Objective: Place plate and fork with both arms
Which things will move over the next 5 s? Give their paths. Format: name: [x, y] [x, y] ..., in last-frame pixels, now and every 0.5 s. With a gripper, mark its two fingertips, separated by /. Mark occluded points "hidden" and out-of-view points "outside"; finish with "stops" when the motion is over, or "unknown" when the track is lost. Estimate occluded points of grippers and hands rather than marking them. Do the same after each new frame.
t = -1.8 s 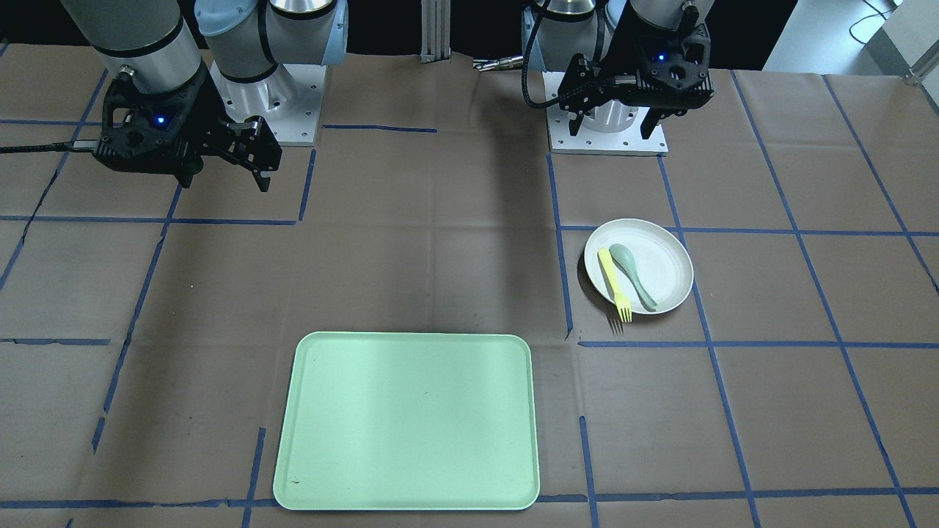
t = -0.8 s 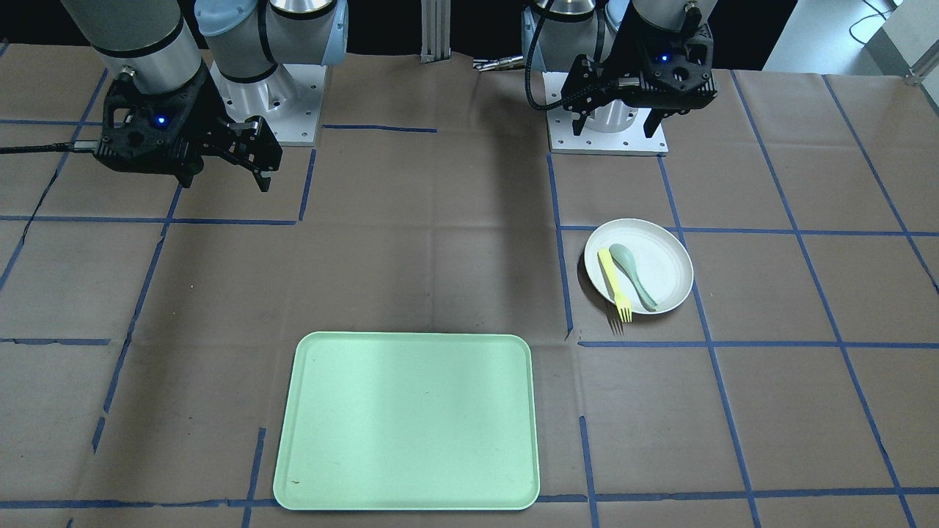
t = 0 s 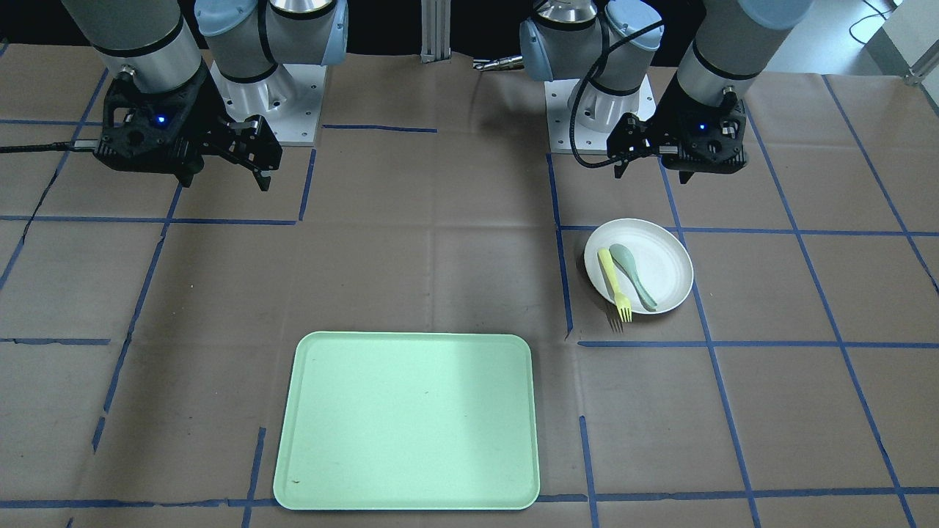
white round plate: [638, 265] [638, 265] [638, 265] [638, 265] [638, 266] [638, 267] [639, 274] [621, 288] [567, 320] [492, 365] [468, 382]
yellow plastic fork: [615, 286] [615, 286] [615, 286] [615, 286] [615, 287] [617, 288] [625, 302] [609, 320] [550, 350] [468, 394] [442, 409]
grey-green spoon: [632, 274] [632, 274] [632, 274] [632, 274] [632, 275] [632, 276] [632, 284] [613, 300] [557, 331] [481, 375] [458, 391]
robot's left gripper: [678, 180]/[619, 175] [707, 214]/[655, 206] [724, 254]/[680, 244] [718, 280]/[679, 269] [707, 284]/[677, 275] [689, 281]/[684, 279] [689, 280]/[687, 279] [685, 290]/[683, 290] [630, 332]/[628, 331] [554, 389]/[552, 387] [498, 418]/[496, 416]

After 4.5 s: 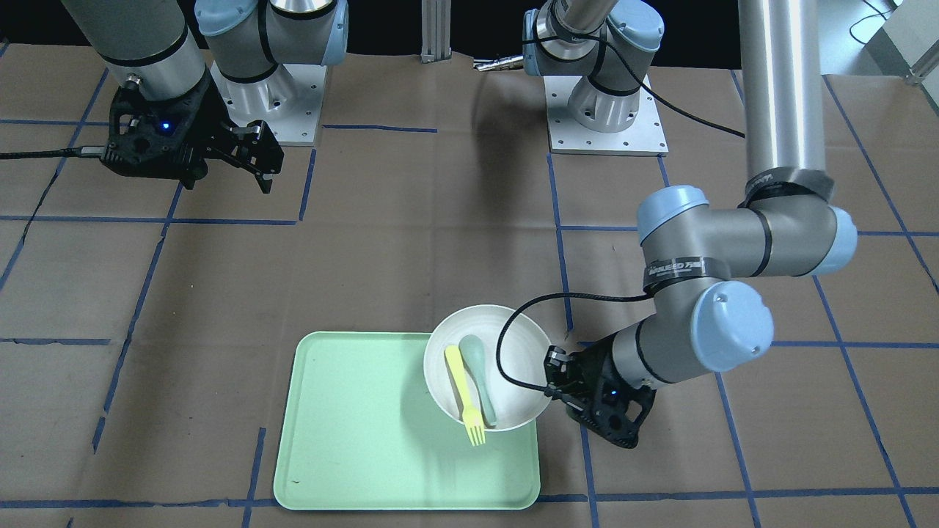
white round plate: [489, 367] [468, 382] [447, 398] [426, 413] stops
yellow plastic fork: [465, 396] [441, 410] [417, 423] [394, 437] stops
grey-green spoon: [478, 377] [457, 392] [435, 407] [414, 422] stops
robot's left gripper: [551, 390]/[549, 389] [497, 419]/[495, 418] [478, 439]/[476, 437] [480, 446]/[477, 444] [491, 456]/[467, 437] [549, 402]/[496, 365] [628, 257]/[565, 224] [634, 145]/[569, 126] [628, 129]/[566, 118] [641, 131]/[577, 125] [643, 137]/[578, 133]
robot's right gripper: [267, 192]/[197, 188] [267, 192]/[197, 188] [267, 192]/[197, 188] [267, 192]/[197, 188] [267, 192]/[197, 188] [267, 192]/[197, 188] [267, 192]/[198, 188] [267, 194]/[197, 190] [276, 220]/[205, 217] [318, 276]/[246, 276] [382, 349]/[312, 351]

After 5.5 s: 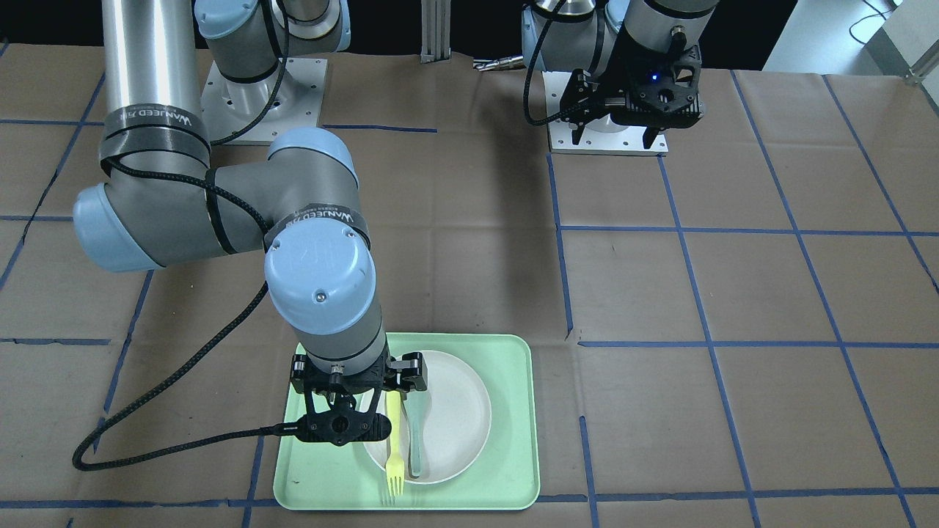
yellow plastic fork: [393, 440] [393, 440] [393, 440] [393, 440] [393, 440] [393, 440] [393, 440] [392, 441] [391, 441] [389, 441] [373, 437]
robot's left gripper: [641, 146]/[577, 142] [638, 143]/[575, 139] [636, 147]/[574, 143] [654, 153]/[590, 151] [671, 155]/[606, 156] stops
robot's right gripper: [403, 392]/[336, 393] [405, 406]/[354, 407] [405, 417]/[371, 418] [401, 418]/[377, 419] [402, 421]/[380, 421] [402, 422]/[380, 423] [403, 424]/[381, 425] [401, 425]/[383, 426] [399, 426]/[387, 426] [399, 427]/[387, 427] [392, 414]/[378, 414]

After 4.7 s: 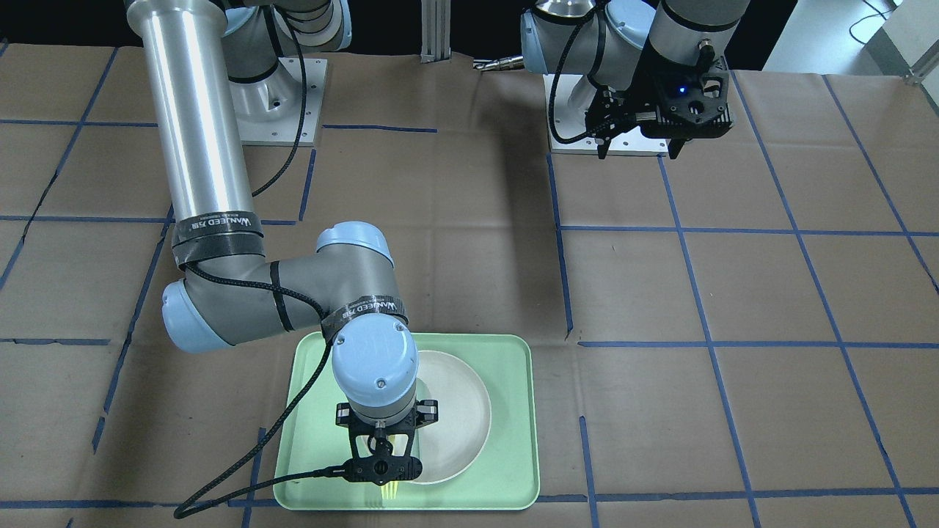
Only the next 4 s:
yellow plastic fork: [389, 441] [366, 436] [344, 430] [322, 424] stops
robot's right gripper: [399, 426]/[386, 426] [383, 406]/[369, 406] [339, 391]/[327, 390] [335, 407]/[323, 406] [333, 409]/[318, 408] [345, 402]/[290, 397] [326, 349]/[261, 347] [286, 248]/[216, 246] [269, 179]/[197, 175]

